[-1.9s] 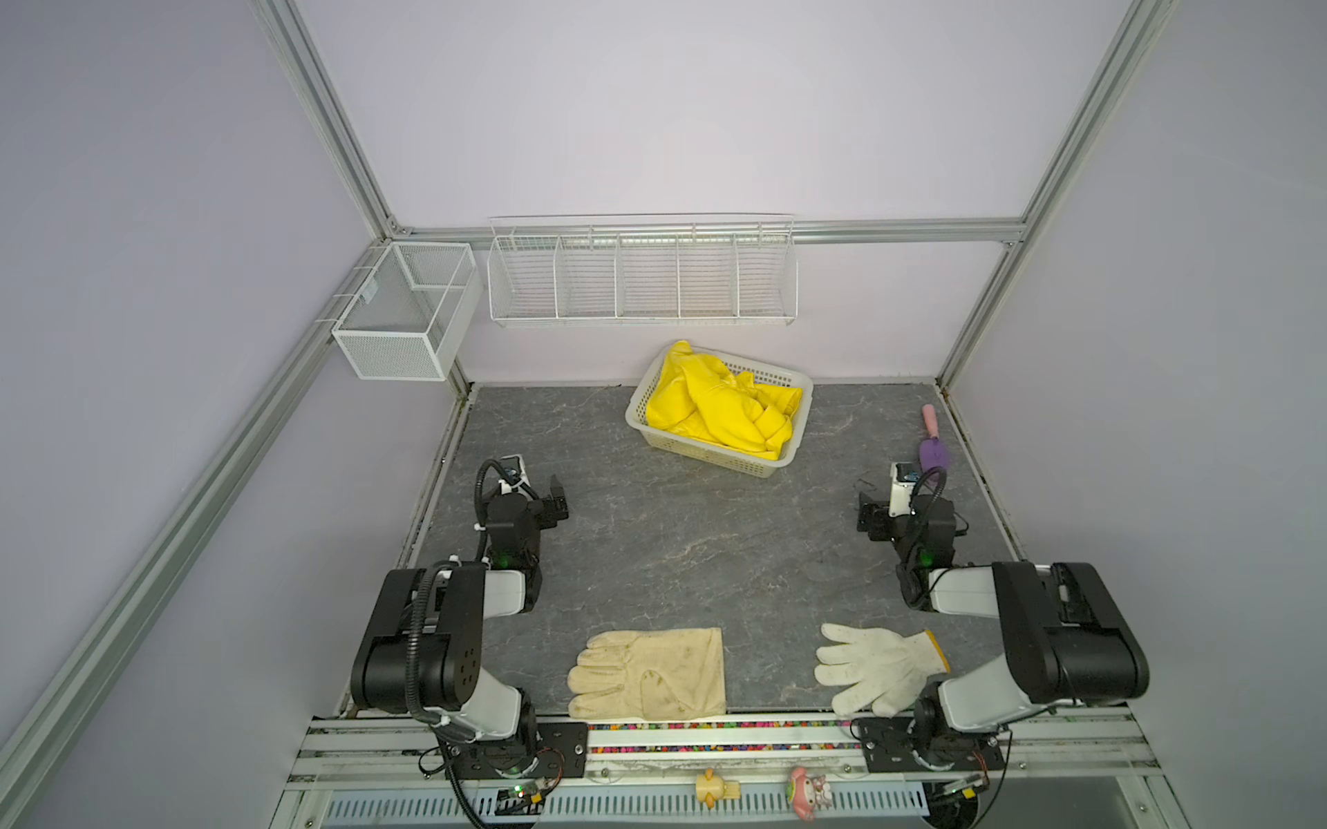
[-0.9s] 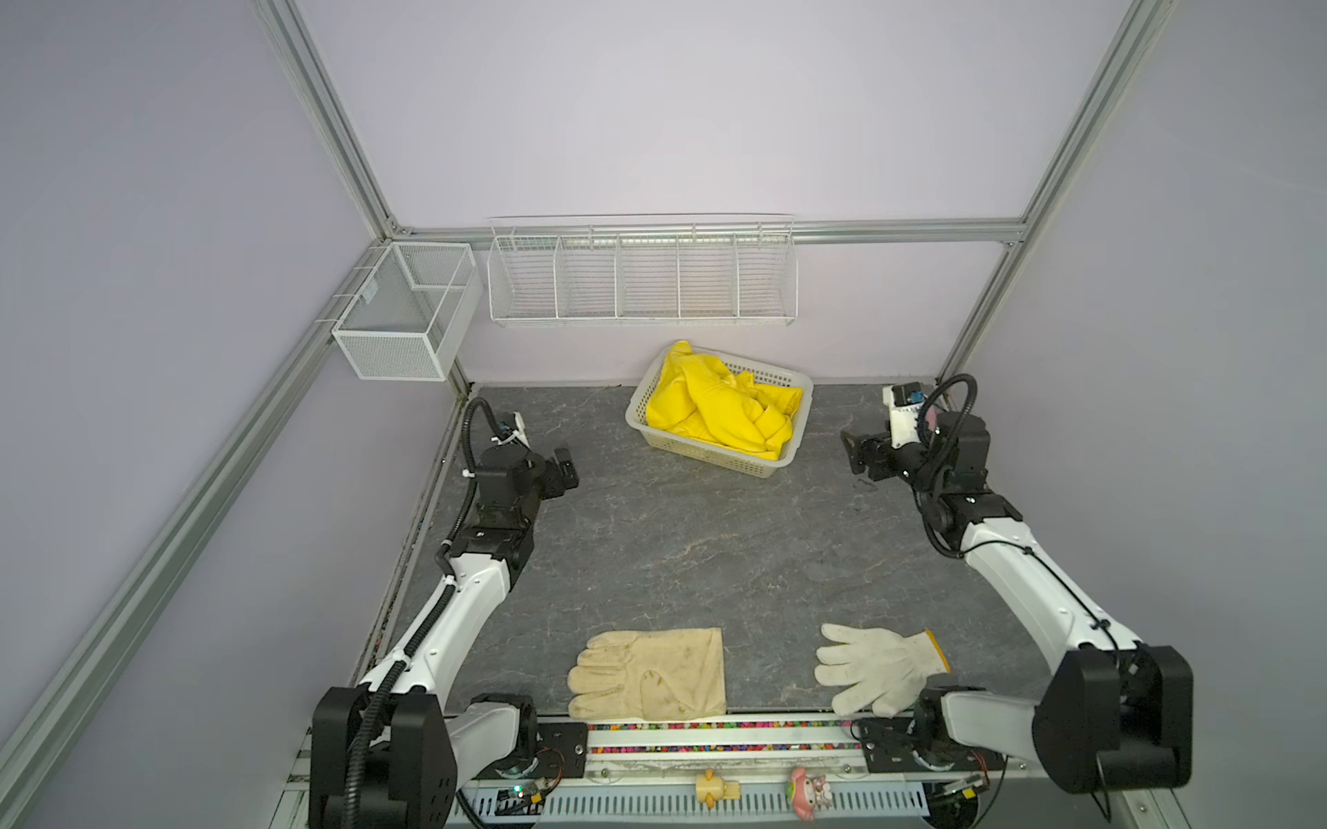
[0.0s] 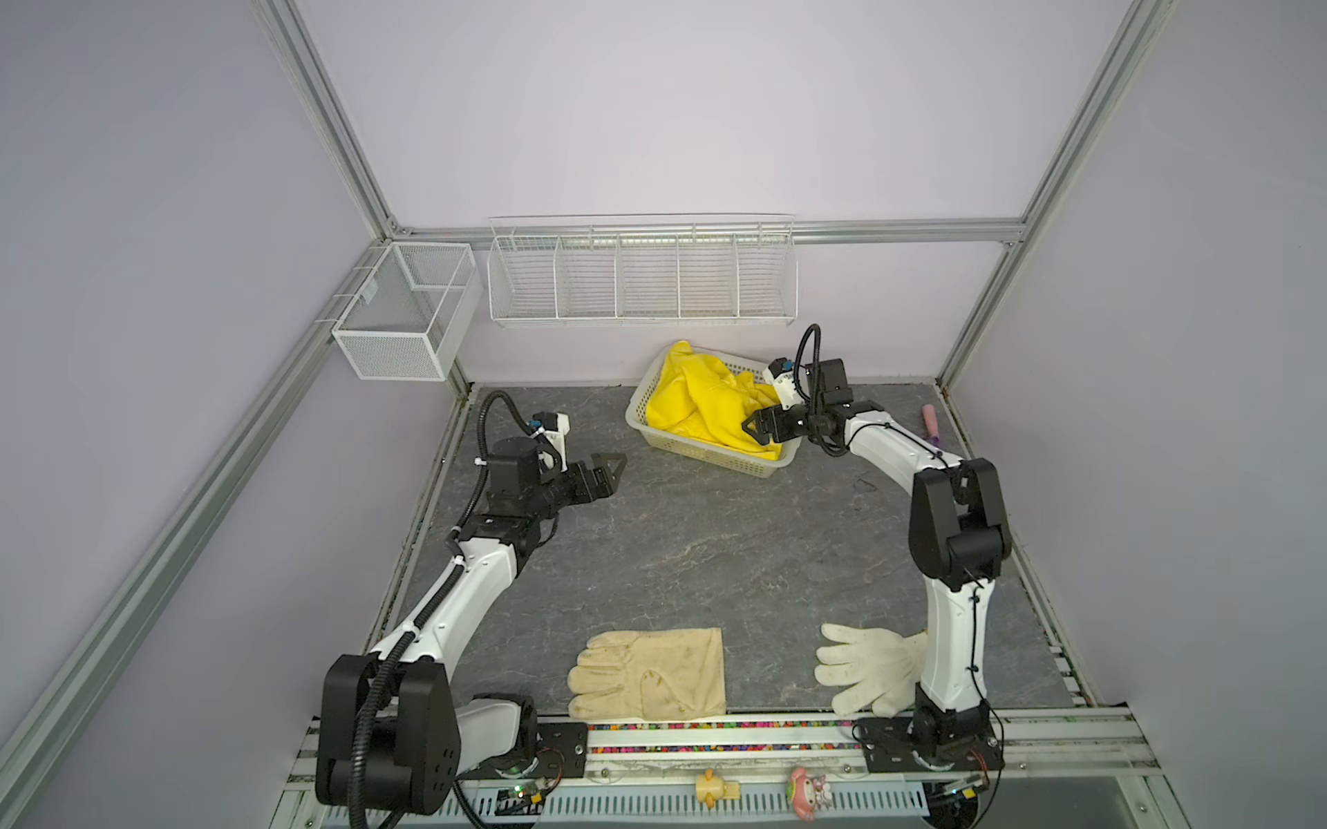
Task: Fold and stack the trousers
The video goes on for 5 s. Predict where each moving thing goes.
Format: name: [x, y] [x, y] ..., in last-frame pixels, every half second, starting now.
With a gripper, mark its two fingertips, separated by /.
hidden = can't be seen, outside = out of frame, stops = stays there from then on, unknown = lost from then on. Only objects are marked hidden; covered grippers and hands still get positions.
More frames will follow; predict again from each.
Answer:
yellow trousers: [717, 406] [709, 404] [705, 402] [713, 389] [721, 375] [710, 399] [672, 481] [672, 529] [674, 533] [686, 527] [688, 526]
robot's left gripper: [584, 466]/[623, 459] [586, 470]/[624, 463] [586, 476]/[624, 469] [586, 477]/[624, 469] [588, 475]/[626, 466] [577, 474]/[617, 462] [524, 455]/[573, 437] [520, 485]/[570, 465] [545, 549]/[594, 525] [585, 564]/[627, 538] [617, 534]/[628, 528]
robot's right gripper: [742, 426]/[771, 418] [717, 429]/[748, 421] [722, 428]/[735, 424] [740, 410]/[743, 409] [749, 352]/[753, 350] [738, 301]/[742, 296] [694, 438]/[696, 433] [657, 542]/[664, 528] [707, 520]/[725, 487] [754, 516]/[786, 505] [742, 501]/[747, 499]

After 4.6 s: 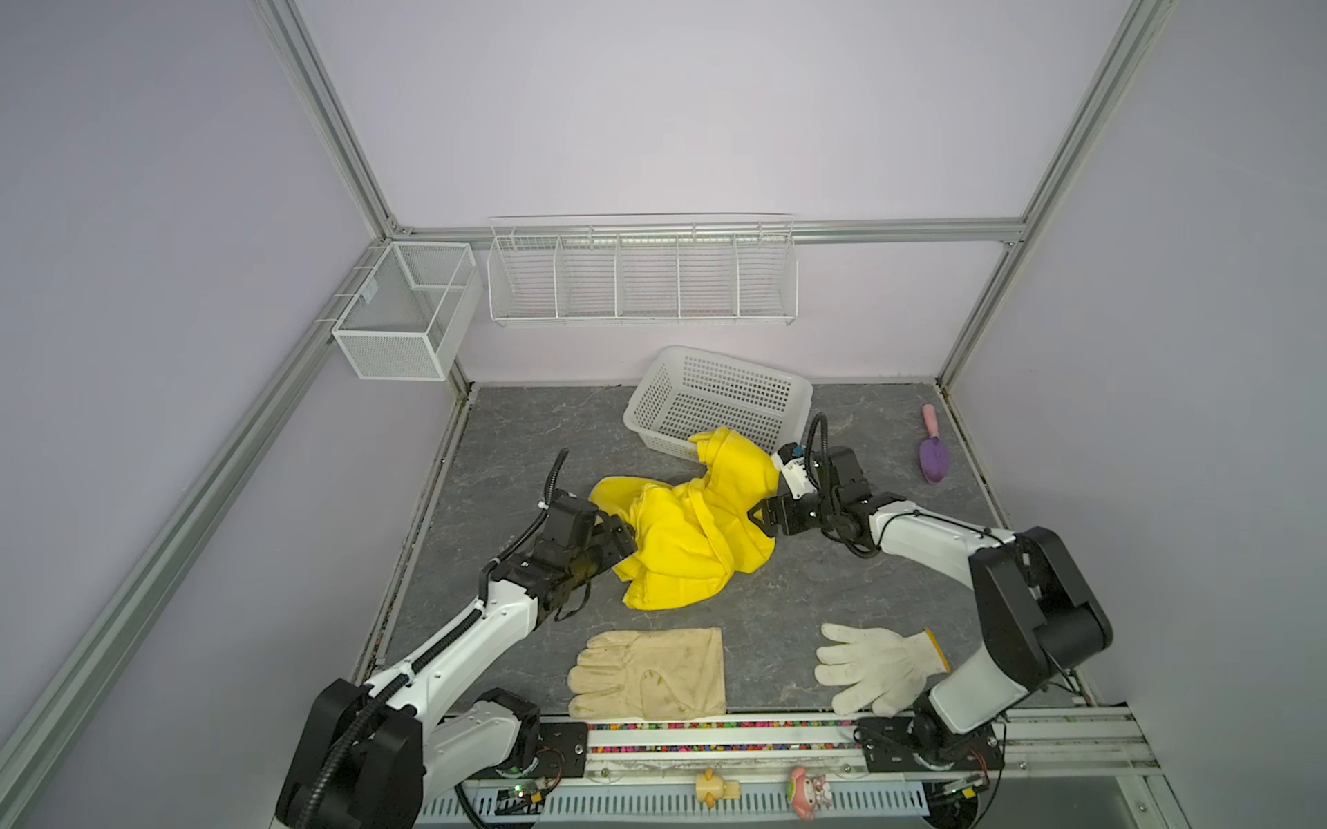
yellow trousers: [688, 526] [686, 524] [674, 512] [684, 548] [686, 554] [686, 554] [686, 553] [688, 551] [701, 543] stops
robot's left gripper: [592, 557]/[630, 532] [624, 525]/[624, 524] [593, 469]/[594, 469] [570, 508]/[571, 508] [566, 503]/[583, 503] [521, 558]/[564, 542] [531, 607]/[557, 577] [551, 571]/[552, 570] [527, 524]/[527, 523] [524, 540]/[524, 540] [526, 543]/[527, 543]
robot's right gripper: [747, 515]/[781, 505] [742, 497]/[744, 497] [796, 479]/[799, 478] [855, 545]/[870, 545] [871, 546]/[911, 555] [852, 510]/[905, 521] [858, 532]/[906, 560] [850, 537]/[887, 565] [803, 514]/[832, 536] [772, 524]/[794, 543] [782, 539]/[789, 545]

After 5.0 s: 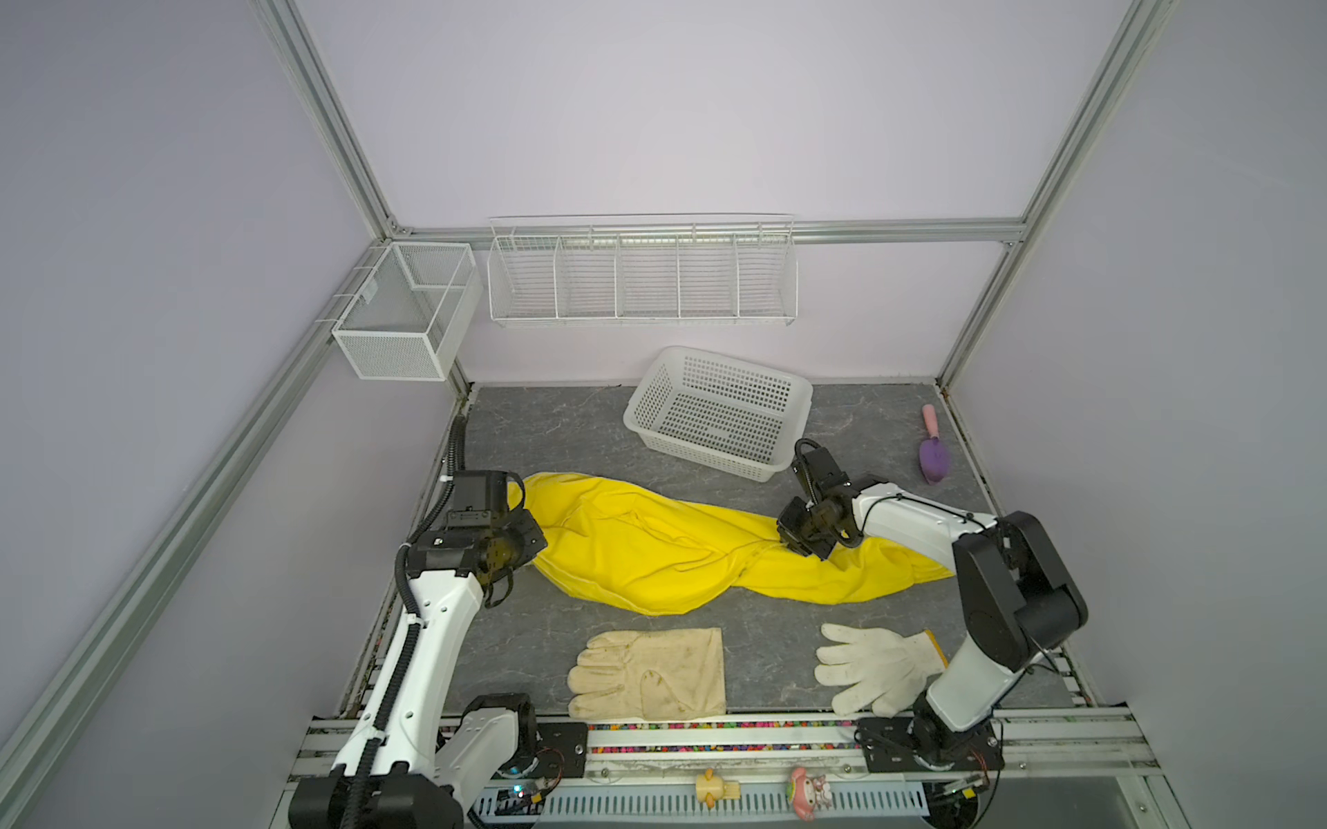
yellow trousers: [705, 547] [738, 524] [710, 535] [727, 553] [724, 553] [727, 553] [722, 540] [714, 522] [722, 550] [746, 564] [745, 564]
robot's left gripper: [526, 543]/[527, 543] [536, 529]/[536, 529] [529, 517]/[529, 516] [532, 540]/[532, 539] [524, 554]/[525, 553] [524, 555]/[524, 555] [525, 562]/[525, 562] [524, 548]/[524, 548] [523, 574]/[523, 574] [509, 572]/[509, 572] [493, 563]/[510, 551]
robot's right gripper: [782, 539]/[789, 545] [829, 470]/[830, 471] [838, 577]/[840, 578] [839, 619]/[857, 638] [901, 562]/[934, 598] [887, 528]/[910, 549] [891, 513]/[893, 515] [938, 465]/[940, 467] [959, 607]/[965, 615] [979, 615]/[998, 643] [917, 552]/[947, 581]

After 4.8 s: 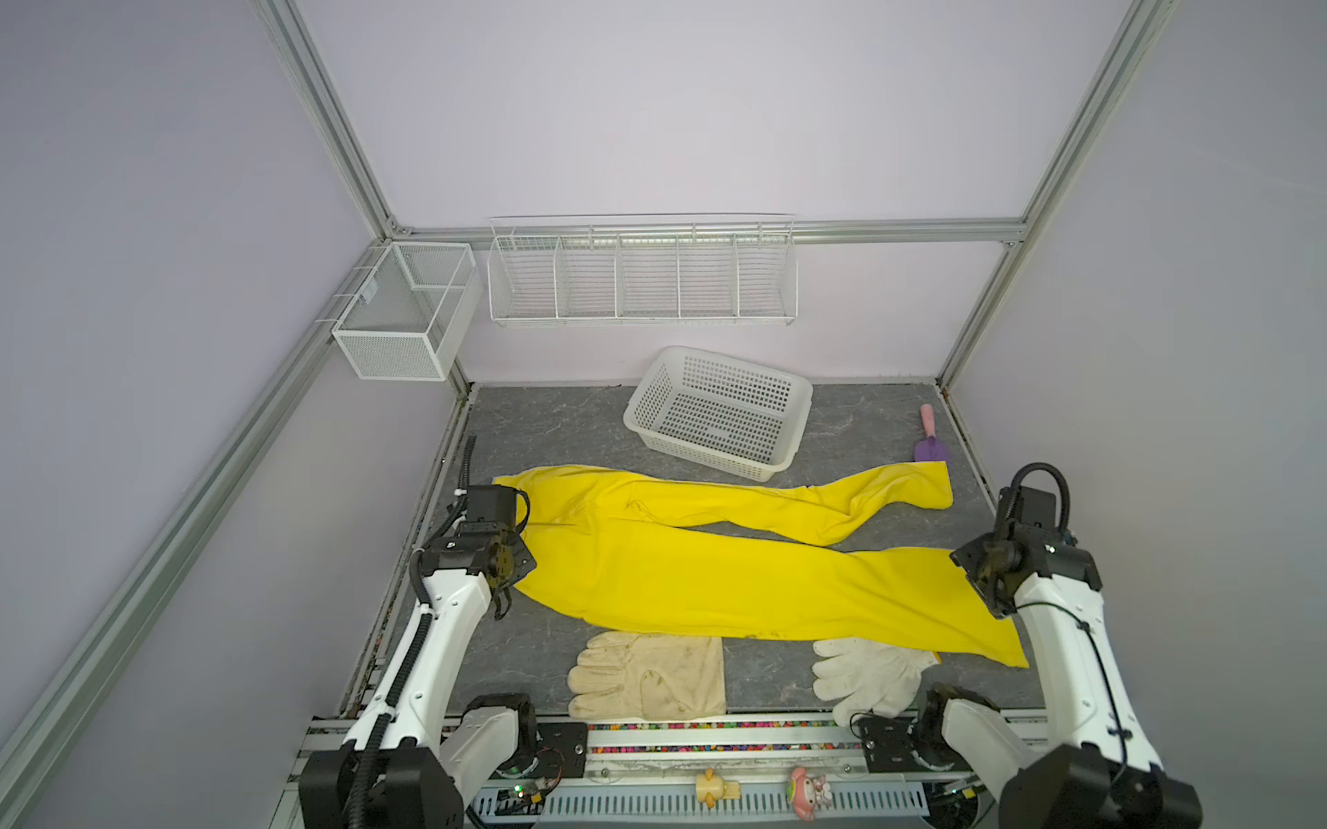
robot's left gripper: [496, 575]/[506, 568] [508, 561]/[527, 550] [519, 606]/[539, 591] [510, 586]/[534, 567] [543, 508]/[569, 485] [571, 488]/[596, 468] [567, 517]/[594, 499] [565, 522]/[593, 504] [559, 530]/[588, 512] [559, 510]/[588, 492] [568, 498]/[595, 481]
robot's right gripper: [968, 562]/[994, 596] [902, 551]/[935, 577] [911, 548]/[946, 572] [907, 515]/[945, 537] [846, 474]/[880, 490] [839, 482]/[871, 494] [851, 514]/[886, 527] [860, 497]/[883, 508] [859, 482]/[882, 493] [846, 465]/[875, 479] [930, 485]/[960, 506]

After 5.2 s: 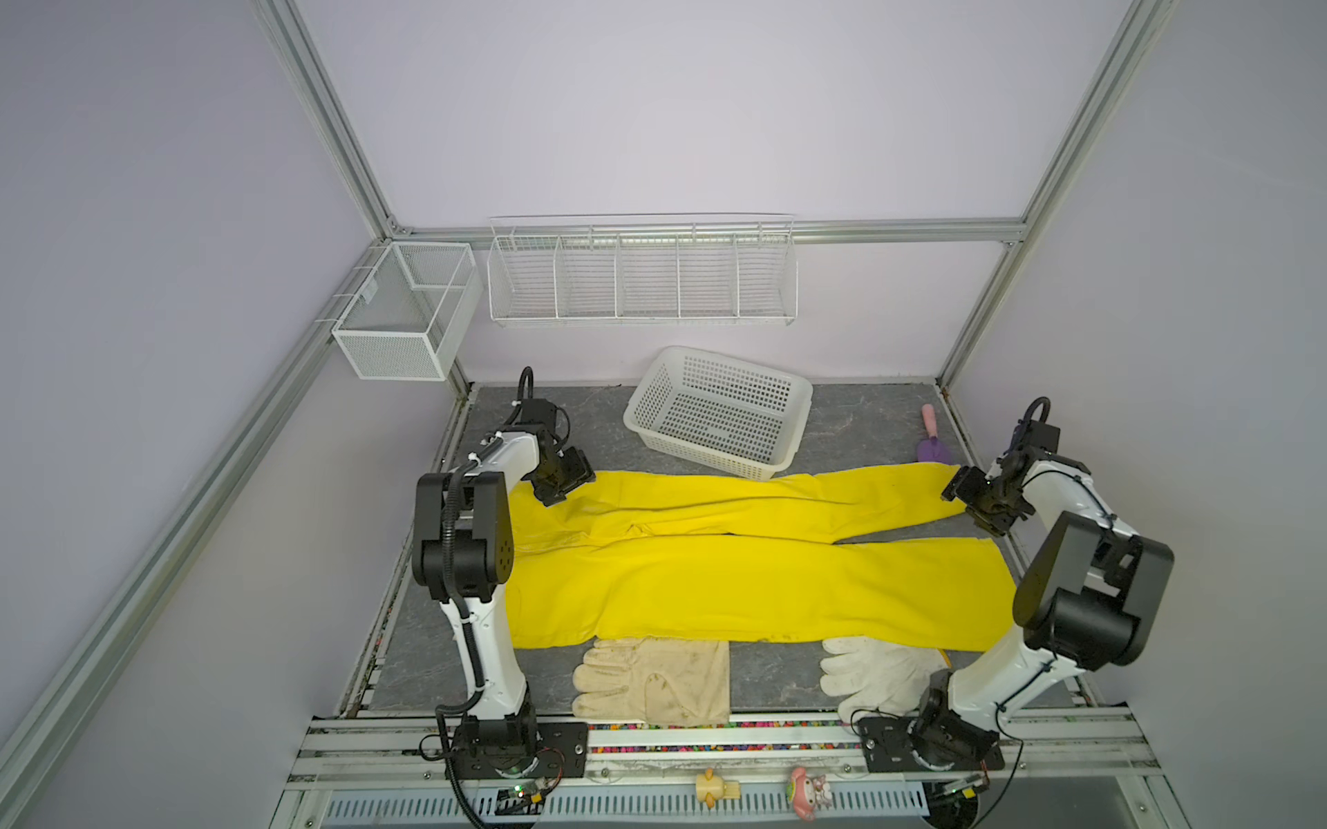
robot's left gripper: [567, 496]/[594, 480] [567, 489]/[594, 473] [574, 487]/[601, 469] [580, 502]/[608, 483] [585, 501]/[613, 483] [585, 504]/[613, 485] [584, 511]/[612, 493] [583, 518]/[612, 499] [583, 518]/[612, 500] [583, 515]/[612, 496] [594, 507]/[620, 486]
robot's right gripper: [942, 497]/[973, 522] [913, 499]/[935, 518] [932, 502]/[937, 505] [921, 505]/[947, 523] [918, 511]/[932, 523] [921, 494]/[923, 496] [877, 466]/[881, 467] [830, 480]/[849, 480] [867, 454]/[887, 458] [852, 461]/[869, 464] [844, 459]/[855, 461]

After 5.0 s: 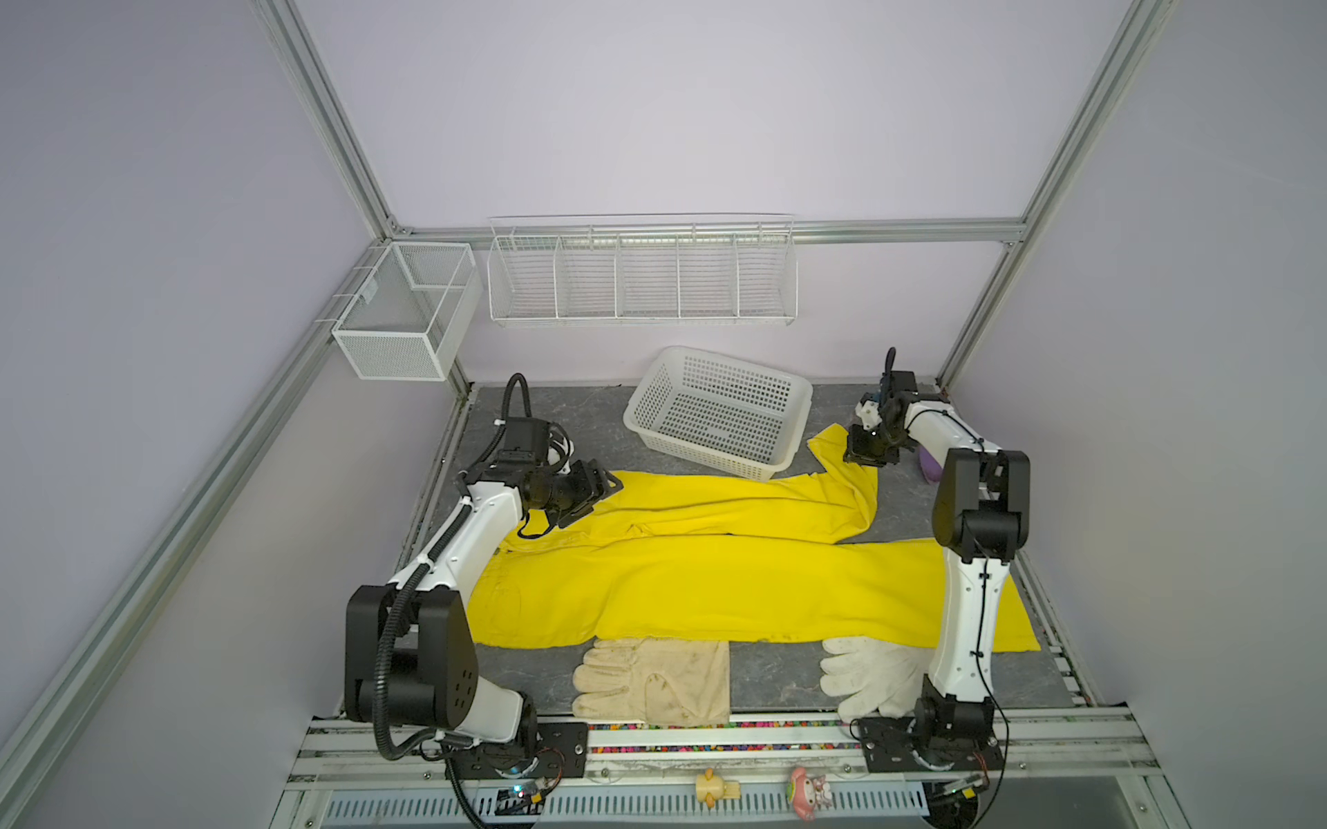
robot's left gripper: [594, 507]/[620, 486] [594, 510]/[621, 489] [588, 531]/[615, 511] [579, 525]/[608, 506] [566, 530]/[595, 513] [554, 537]/[585, 521] [536, 543]/[569, 528] [524, 549]/[557, 533] [522, 549]/[555, 532] [508, 490]/[537, 465] [507, 494]/[529, 467]
robot's right gripper: [844, 459]/[855, 461] [854, 460]/[856, 460] [927, 444]/[929, 444] [970, 509]/[971, 510] [987, 562]/[990, 564] [987, 515]/[1008, 529] [929, 502]/[952, 511] [912, 489]/[936, 498] [913, 474]/[940, 485] [904, 446]/[935, 467] [887, 444]/[915, 470]

